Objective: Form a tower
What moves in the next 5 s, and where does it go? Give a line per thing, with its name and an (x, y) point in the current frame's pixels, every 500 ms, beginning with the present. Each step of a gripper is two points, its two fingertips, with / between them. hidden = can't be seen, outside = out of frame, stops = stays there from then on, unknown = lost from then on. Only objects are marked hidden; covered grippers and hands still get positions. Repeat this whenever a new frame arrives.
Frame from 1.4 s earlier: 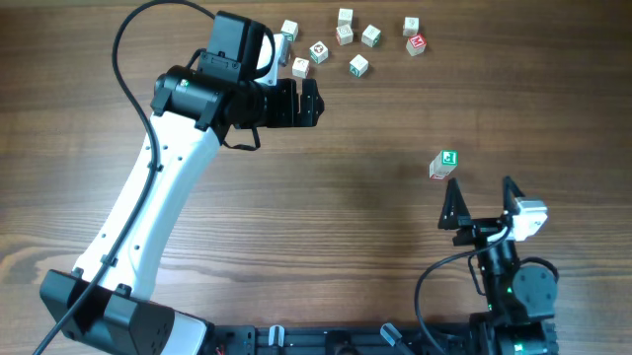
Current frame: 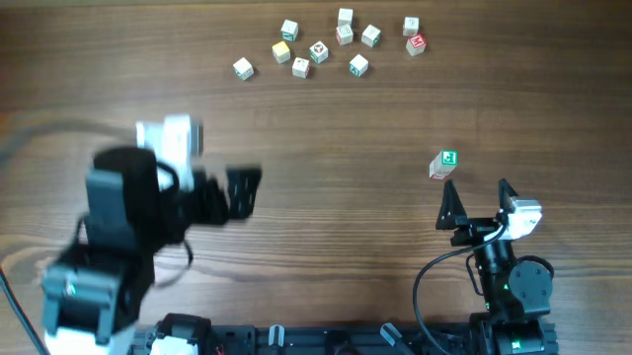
robot's left gripper: (207, 171)/(259, 171) (180, 229)/(228, 222) (186, 191)/(230, 191) (191, 187)/(237, 192) (174, 191)/(220, 187) (168, 189)/(220, 189) stops
robot's right gripper: (448, 183)/(498, 181) (448, 183)/(498, 181) (448, 183)/(498, 181) (448, 183)/(498, 181) (448, 183)/(498, 181) (448, 183)/(498, 181) (455, 181)/(505, 182) (454, 182)/(510, 180) stops

